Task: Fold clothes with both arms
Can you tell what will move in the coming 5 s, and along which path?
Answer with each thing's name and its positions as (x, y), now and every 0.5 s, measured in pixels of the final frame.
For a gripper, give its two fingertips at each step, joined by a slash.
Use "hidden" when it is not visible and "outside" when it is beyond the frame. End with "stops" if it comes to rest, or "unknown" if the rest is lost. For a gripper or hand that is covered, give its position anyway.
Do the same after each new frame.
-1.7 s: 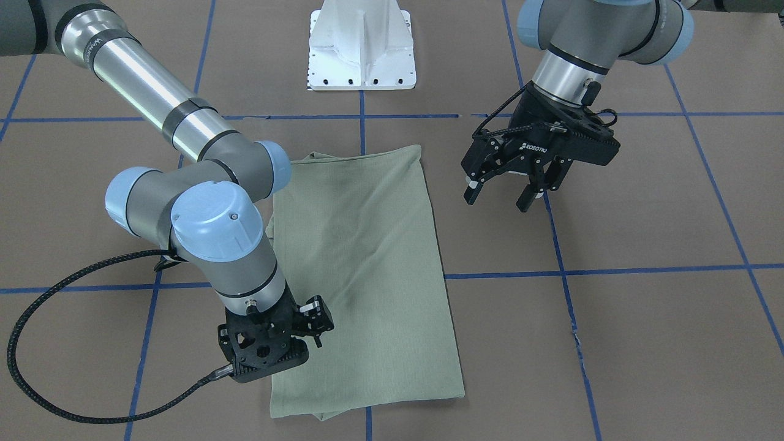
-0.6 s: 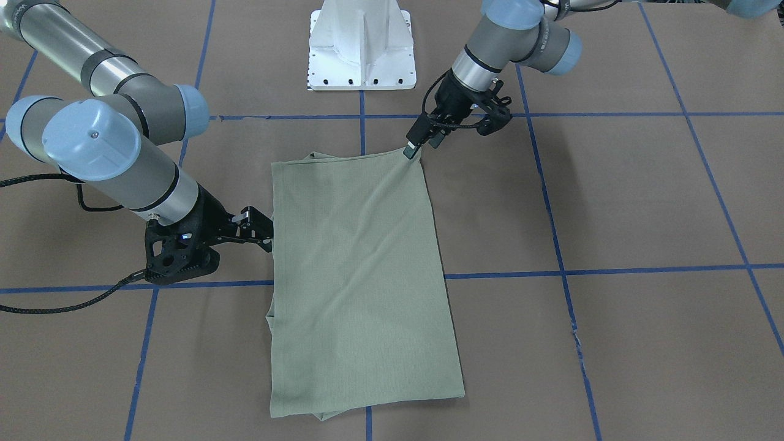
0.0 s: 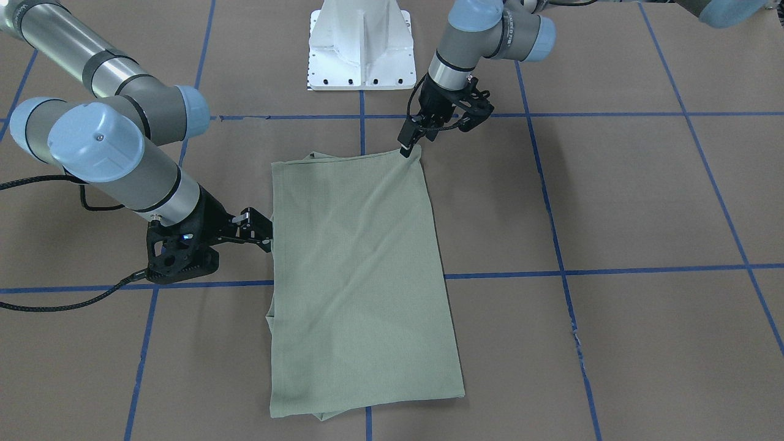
sage green garment: (360, 282) (360, 282) (360, 282) (360, 282) (360, 282) (360, 282) (361, 279) (362, 274) (362, 269) stops
robot's left gripper: (428, 141)/(404, 155) (424, 145)/(401, 160) (417, 152)/(394, 166) (420, 154)/(399, 168) (420, 152)/(400, 166) (413, 155)/(400, 163) (407, 158)/(405, 158) (402, 141)/(401, 142) (400, 132)/(399, 132) stops
robot's right gripper: (267, 249)/(220, 260) (268, 249)/(221, 260) (269, 249)/(221, 261) (270, 249)/(222, 261) (270, 250)/(223, 261) (270, 251)/(222, 262) (272, 250)/(224, 260) (294, 226)/(250, 228) (299, 189)/(261, 183) (303, 170)/(268, 157) (308, 160)/(274, 146)

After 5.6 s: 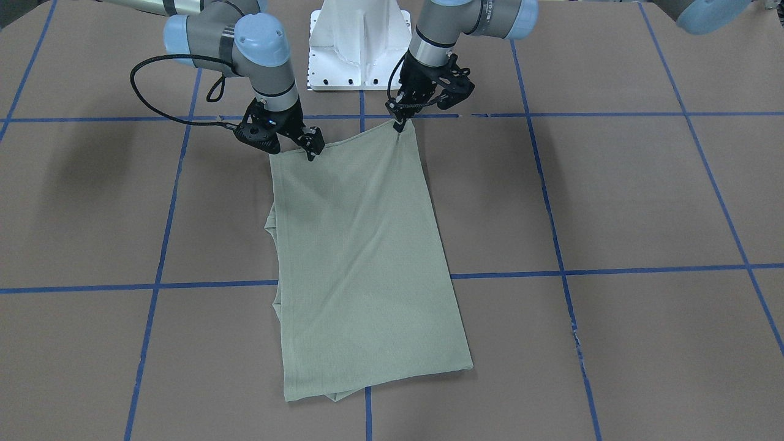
sage green garment: (364, 266) (364, 266) (364, 265) (364, 264) (365, 255) (366, 240) (368, 223) (370, 207) (373, 220) (376, 237) (377, 245)
robot's left gripper: (399, 130)/(398, 130) (399, 130)/(398, 130) (399, 130)/(397, 130) (399, 130)/(398, 130) (399, 130)/(398, 130) (396, 112)/(395, 112) (398, 72)/(396, 73) (408, 88)/(406, 88) (418, 137)/(417, 138) (438, 198)/(437, 199) (447, 227)/(446, 228)
robot's right gripper: (311, 159)/(276, 145) (312, 159)/(277, 145) (311, 158)/(280, 146) (306, 157)/(297, 153) (307, 156)/(306, 155) (307, 139)/(306, 139) (313, 92)/(312, 92) (313, 118)/(311, 117) (334, 184)/(333, 183) (335, 242)/(334, 241) (331, 259)/(330, 258)

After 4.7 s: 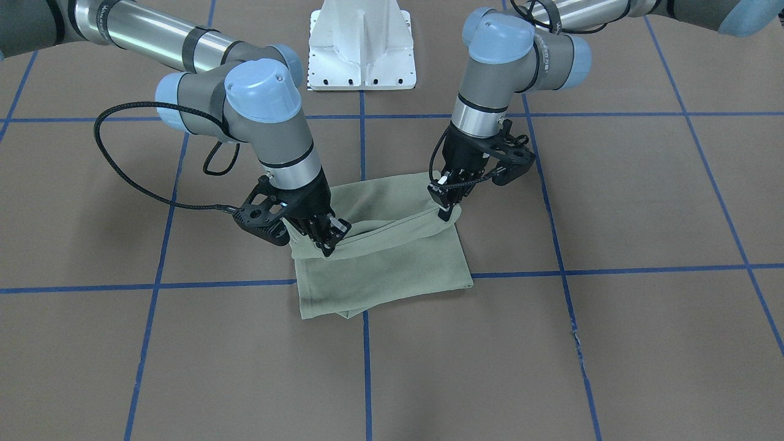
robot's left gripper: (445, 216)/(443, 217) (451, 231)/(448, 233) (483, 262)/(461, 278) (502, 265)/(470, 285) (585, 252)/(542, 259) (699, 224)/(644, 218) (729, 193)/(672, 186) (778, 174)/(720, 169) outside outside outside
robot's right gripper: (329, 253)/(328, 252) (338, 262)/(336, 261) (327, 292)/(312, 283) (315, 317)/(275, 293) (222, 316)/(174, 301) (83, 275)/(18, 276) (5, 244)/outside outside outside outside outside

